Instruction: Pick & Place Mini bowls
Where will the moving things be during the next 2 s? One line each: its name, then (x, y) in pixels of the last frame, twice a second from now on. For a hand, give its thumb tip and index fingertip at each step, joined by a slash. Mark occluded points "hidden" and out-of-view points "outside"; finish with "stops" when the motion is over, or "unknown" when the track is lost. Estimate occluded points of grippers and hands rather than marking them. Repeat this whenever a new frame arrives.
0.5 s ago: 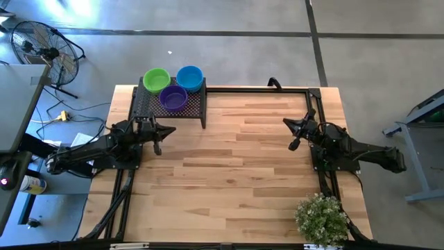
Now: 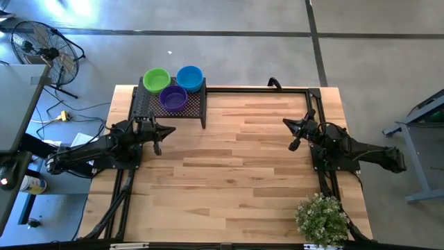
human hand: outside outside outside (0, 187)/(12, 183) (0, 181)/(10, 171)

